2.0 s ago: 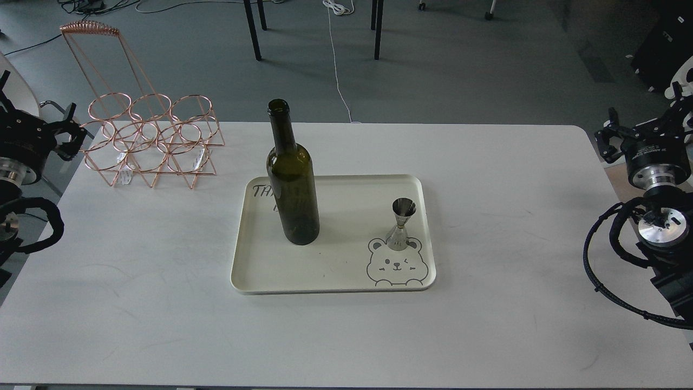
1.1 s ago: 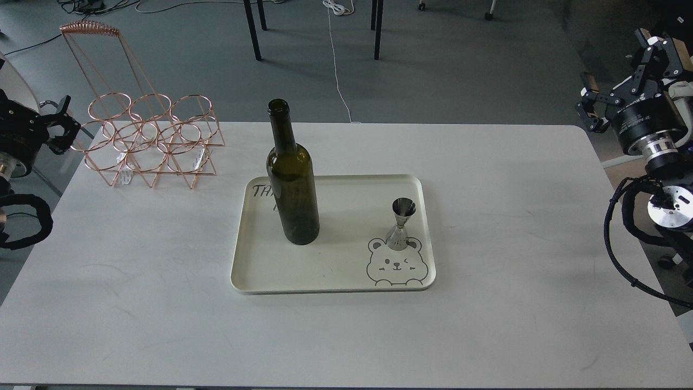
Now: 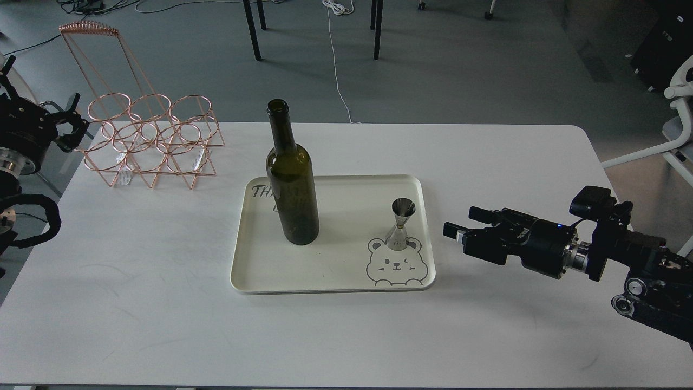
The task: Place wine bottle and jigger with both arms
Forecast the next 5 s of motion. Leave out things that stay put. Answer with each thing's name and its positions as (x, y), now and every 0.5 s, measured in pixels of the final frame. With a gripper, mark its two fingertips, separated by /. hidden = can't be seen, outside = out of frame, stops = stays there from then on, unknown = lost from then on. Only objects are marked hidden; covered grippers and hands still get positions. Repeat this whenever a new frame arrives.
steel jigger: (400, 224) (400, 224) (397, 224) (396, 224) (396, 224) (396, 223) (402, 206) (479, 163) (538, 168) (553, 183) (567, 197)
robot's left gripper: (10, 61)/(70, 92) (2, 56)/(64, 87) outside/(50, 78) outside/(49, 75) outside/(48, 75) outside/(48, 75) outside/(41, 74) outside/(37, 70) outside/(32, 69) stops
robot's right gripper: (446, 226)/(469, 212) (417, 237)/(437, 215) (397, 227)/(415, 207) (389, 231)/(406, 211) (385, 228)/(396, 214) (390, 225)/(393, 222) (393, 207)/(394, 206) (460, 143)/(461, 142) (554, 177)/(556, 177) (561, 190)/(566, 190) (559, 193)/(569, 193)

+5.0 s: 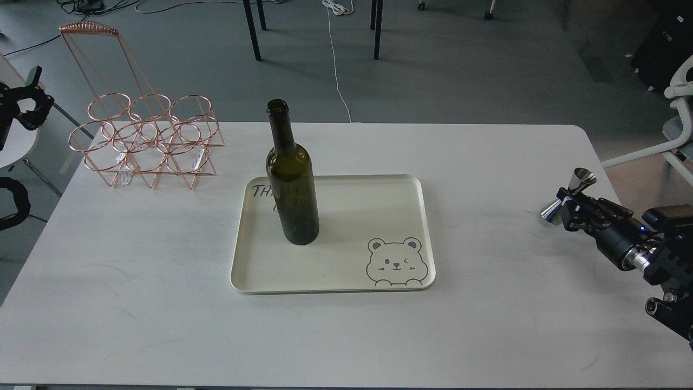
robot's left gripper: outside/(32, 65) outside/(31, 65) outside/(30, 65) outside/(24, 63) outside/(10, 57) outside/(15, 16) outside/(127, 49) (241, 105)/(210, 89) (303, 153)/(275, 121) (316, 141)/(294, 117) (304, 126)/(297, 119)
robot's right gripper: (559, 193)/(569, 193) (552, 197)/(570, 196) (546, 209)/(573, 206) (574, 199)/(606, 195) (615, 62)/(648, 64) outside/(610, 11) outside/(622, 18) outside/(639, 21) outside/(656, 25) stops

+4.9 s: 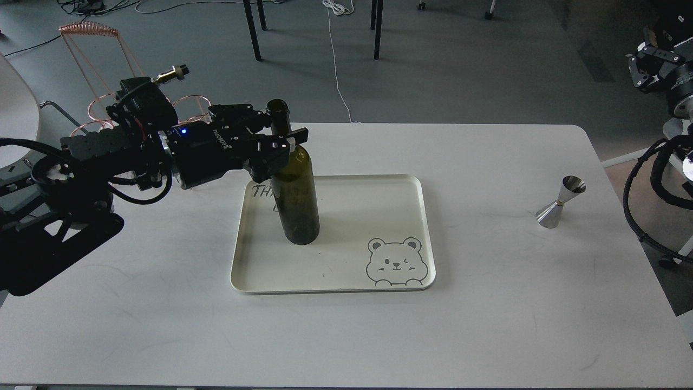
dark green wine bottle: (292, 181) (281, 141) (207, 70) (162, 70) (154, 82) (156, 89) (158, 96) (166, 116) stops
robot's left gripper: (304, 127)/(296, 119) (291, 88)/(286, 83) outside outside outside (145, 23)/(139, 20) (156, 33)/(138, 26) (162, 35)/(126, 24) outside outside outside/(27, 65)
robot's right gripper: outside/(652, 24) outside/(658, 21) outside/(659, 17) outside/(660, 13) outside/(660, 13) outside/(663, 13) outside/(662, 14) outside/(663, 12) outside/(666, 15) outside/(678, 26) outside/(670, 70)

